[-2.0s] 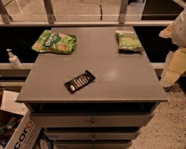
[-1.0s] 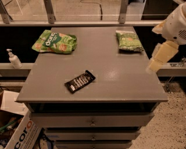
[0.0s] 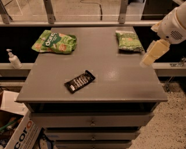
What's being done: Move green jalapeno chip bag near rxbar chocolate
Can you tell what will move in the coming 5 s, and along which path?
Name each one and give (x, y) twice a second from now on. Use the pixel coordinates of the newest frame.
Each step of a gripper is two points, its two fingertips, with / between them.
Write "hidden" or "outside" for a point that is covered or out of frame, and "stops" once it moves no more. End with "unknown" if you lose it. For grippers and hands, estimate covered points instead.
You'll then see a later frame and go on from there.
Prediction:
robot gripper: (151, 28)/(143, 65) (150, 28)/(137, 61) (148, 28)/(131, 52) (142, 31)/(126, 50) (139, 34)/(123, 50) (136, 37)/(126, 47) (133, 40)/(129, 45) (130, 43)/(129, 47) stops

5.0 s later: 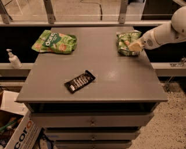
green jalapeno chip bag: (130, 43) (120, 48) (115, 49) (115, 53) (116, 57) (112, 60) (109, 62) (103, 65) (95, 71) (91, 73) (87, 75)
black rxbar chocolate bar: (80, 81) (80, 81) (80, 81) (80, 81) (80, 81) (80, 81) (80, 81) (79, 82) (75, 85) (71, 88) (67, 91)
robot gripper: (130, 44)/(129, 48) (122, 45)/(121, 49) (118, 43)/(118, 47) (119, 48)/(119, 52) (121, 54)/(121, 58) (118, 58)/(118, 62) (115, 62)/(115, 65) (109, 65)/(110, 68) (102, 70)/(103, 73) (98, 73)/(99, 77) (94, 74)/(95, 78)

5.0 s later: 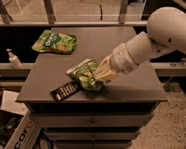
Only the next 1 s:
green jalapeno chip bag: (87, 75) (90, 79) (90, 79)
robot gripper: (94, 74)/(95, 78) (93, 64)/(98, 84) (97, 46)/(106, 91)

